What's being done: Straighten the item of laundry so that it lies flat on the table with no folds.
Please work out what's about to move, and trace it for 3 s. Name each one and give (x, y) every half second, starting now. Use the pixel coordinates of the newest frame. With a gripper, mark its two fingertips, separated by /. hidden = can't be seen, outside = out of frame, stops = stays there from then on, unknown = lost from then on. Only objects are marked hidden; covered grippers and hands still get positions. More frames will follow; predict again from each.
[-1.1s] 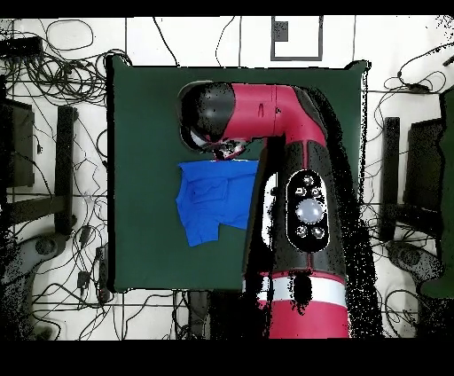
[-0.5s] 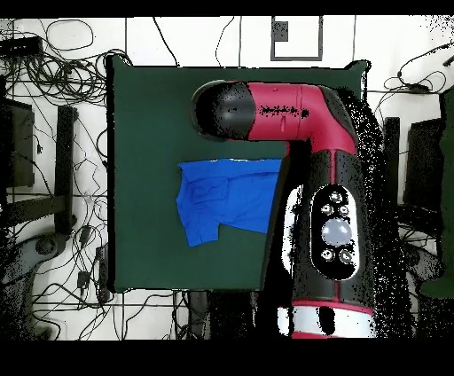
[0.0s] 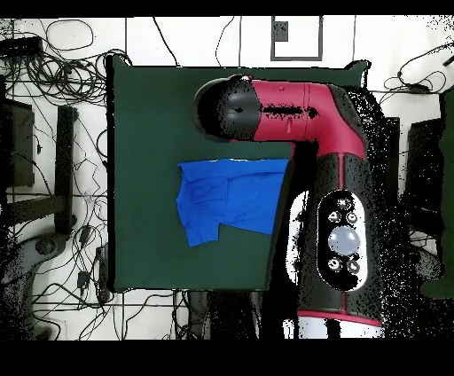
gripper: (252, 91)/(260, 107) (253, 93)/(260, 110) (250, 102)/(258, 119) (247, 109)/(254, 126) (246, 103)/(253, 121) (245, 98)/(252, 116) (244, 103)/(251, 121)

